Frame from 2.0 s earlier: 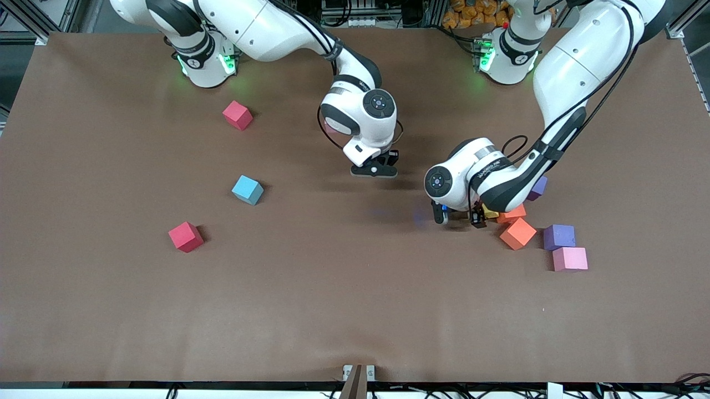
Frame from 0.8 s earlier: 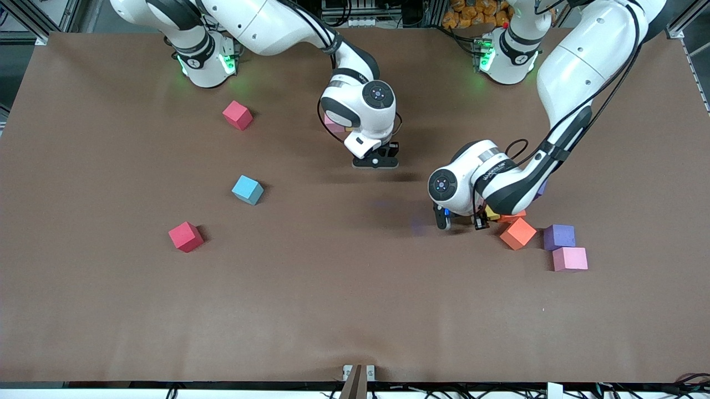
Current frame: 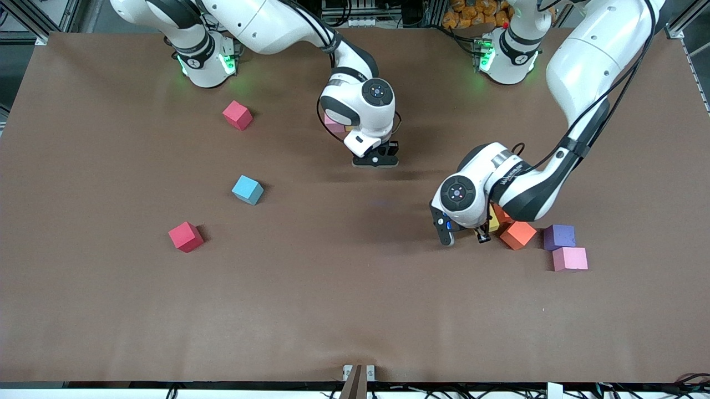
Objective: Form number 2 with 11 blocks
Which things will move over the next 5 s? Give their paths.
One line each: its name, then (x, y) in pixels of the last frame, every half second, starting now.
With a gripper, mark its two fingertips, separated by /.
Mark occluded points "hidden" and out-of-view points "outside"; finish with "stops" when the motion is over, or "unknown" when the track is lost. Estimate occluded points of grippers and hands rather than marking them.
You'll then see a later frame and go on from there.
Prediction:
yellow block: (488, 221) (488, 227) (489, 228) hidden hidden hidden (455, 205) (439, 203) (420, 200) (395, 190) (367, 175)
robot's left gripper: (477, 212)/(484, 231) (476, 220)/(485, 239) (475, 221)/(485, 241) (472, 221)/(482, 241) (461, 218)/(475, 236) (452, 216)/(470, 230) (442, 213)/(463, 221) (435, 209)/(457, 215) (406, 191)/(426, 201) (376, 170)/(391, 184) (349, 163)/(354, 182)
robot's right gripper: (366, 160)/(381, 160) (366, 160)/(381, 160) (365, 161)/(380, 161) (365, 161)/(380, 161) (364, 161)/(379, 160) (358, 159)/(385, 159) (359, 159)/(387, 160) (339, 174)/(370, 178) (268, 217)/(294, 233) (180, 238)/(197, 263) (151, 236)/(162, 263)

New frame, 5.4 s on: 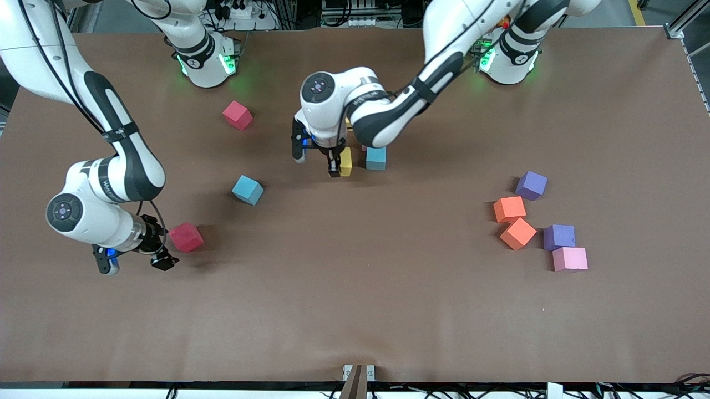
yellow block: (343, 162) (343, 161) (345, 159) (348, 156) (352, 156) stops
red block: (185, 236) (186, 235) (186, 235) (187, 236) (188, 235) (188, 235) (188, 235) (201, 237) (221, 233) (237, 224) (248, 216)
robot's left gripper: (336, 156)/(337, 173) (337, 155)/(338, 172) (338, 154)/(338, 171) (345, 146)/(344, 163) (346, 146)/(346, 163) (349, 148)/(349, 164) (350, 147)/(349, 163) (352, 147)/(351, 163) (353, 147)/(351, 163) (354, 149)/(353, 165) (354, 146)/(353, 169)
robot's right gripper: (164, 234)/(174, 261) (177, 227)/(187, 252) (175, 223)/(186, 248) (173, 221)/(186, 245) (175, 224)/(188, 247) (175, 226)/(187, 247) (179, 232)/(187, 246) (191, 234)/(199, 248) (212, 229)/(221, 244) (228, 220)/(237, 235) (237, 213)/(246, 229)

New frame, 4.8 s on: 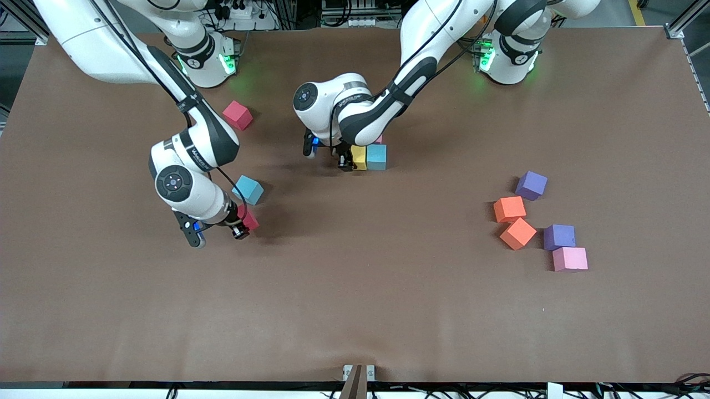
red block: (245, 218) (252, 213) (266, 204) (276, 198) (285, 193) (304, 181) (318, 171) (324, 166) (328, 164) stops
robot's left gripper: (355, 150)/(354, 167) (353, 145)/(351, 170) (348, 143)/(347, 168) (355, 156)/(357, 182) (402, 190)/(418, 219) (474, 224)/(505, 245) (504, 242)/(541, 246) (545, 251)/(580, 246) (553, 249)/(582, 235) (532, 247)/(557, 229) (517, 248)/(540, 229)
robot's right gripper: (236, 215)/(244, 230) (241, 209)/(250, 225) (260, 196)/(269, 213) (262, 194)/(270, 210) (272, 189)/(279, 206) (298, 174)/(303, 191) (313, 164)/(315, 181) (322, 157)/(323, 174) (326, 156)/(326, 172) stops

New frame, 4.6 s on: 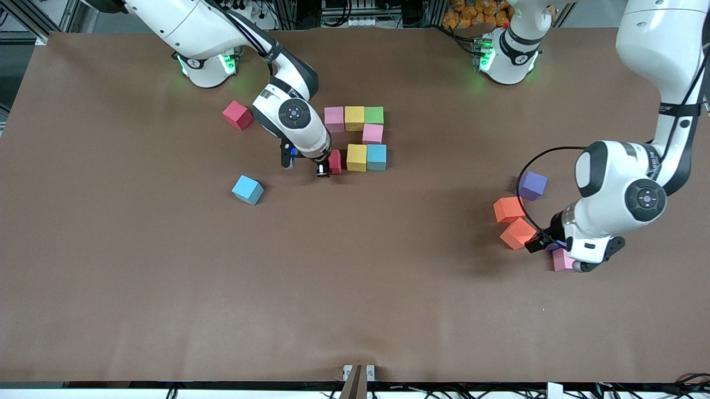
orange block: (517, 233) (517, 233) (517, 233) (517, 233) (517, 233) (516, 233) (515, 234) (510, 238) (505, 242) (481, 244) (435, 237)
robot's left gripper: (529, 246)/(554, 229) (516, 249)/(538, 229) (514, 250)/(534, 229) (512, 249)/(532, 228) (513, 248)/(533, 228) (512, 247)/(532, 227) (511, 246)/(530, 226) (513, 243)/(528, 230) (516, 246)/(530, 235) (479, 251)/(495, 243) (427, 240)/(444, 234)
robot's right gripper: (327, 155)/(328, 172) (329, 154)/(329, 171) (330, 155)/(330, 171) (331, 154)/(330, 171) (332, 154)/(331, 170) (332, 153)/(332, 170) (331, 151)/(331, 171) (331, 148)/(330, 173) (328, 147)/(327, 173) (319, 150)/(319, 176) (287, 164)/(292, 190)

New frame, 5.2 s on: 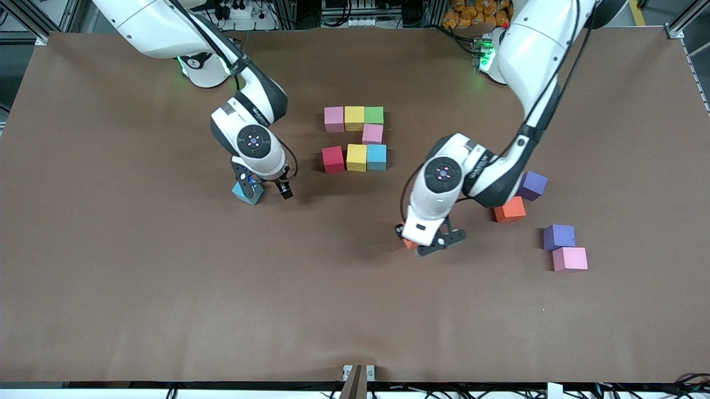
orange block: (412, 235) (376, 224) (347, 214) (342, 206) hidden hidden hidden hidden hidden hidden hidden
robot's left gripper: (409, 238)/(426, 231) (363, 222)/(379, 214) (341, 217)/(356, 208) (334, 203)/(351, 198) (331, 192)/(349, 189) (331, 189)/(348, 187) (328, 185)/(345, 183) (327, 182)/(344, 180) stops
robot's right gripper: (276, 165)/(287, 191) (256, 169)/(276, 190) (244, 177)/(267, 194) (243, 185)/(269, 198) (224, 188)/(254, 195) (218, 183)/(246, 192) (220, 187)/(245, 199) (234, 188)/(258, 199) (232, 188)/(256, 199) (224, 186)/(248, 197) (225, 187)/(250, 197)

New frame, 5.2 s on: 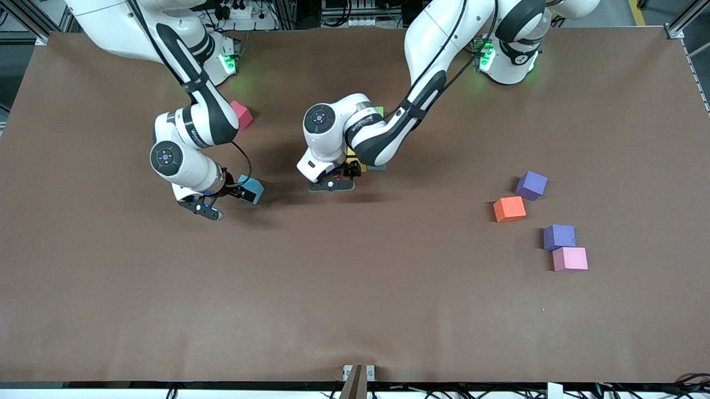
light blue block: (250, 190) (250, 189) (250, 188) (252, 188) (264, 193) (284, 201) hidden hidden hidden hidden hidden
robot's left gripper: (322, 179)/(350, 178) (321, 184)/(350, 182) (344, 197)/(375, 191) (406, 223)/(438, 212) (471, 236)/(505, 227) (516, 235)/(551, 229) (520, 227)/(553, 221) (509, 220)/(540, 216) (507, 216)/(537, 211) stops
robot's right gripper: (226, 187)/(251, 198) (229, 189)/(253, 199) (236, 190)/(254, 197) (242, 190)/(255, 196) (246, 199)/(261, 202) (273, 205)/(290, 206) (311, 215)/(328, 215) (331, 208)/(347, 207) stops

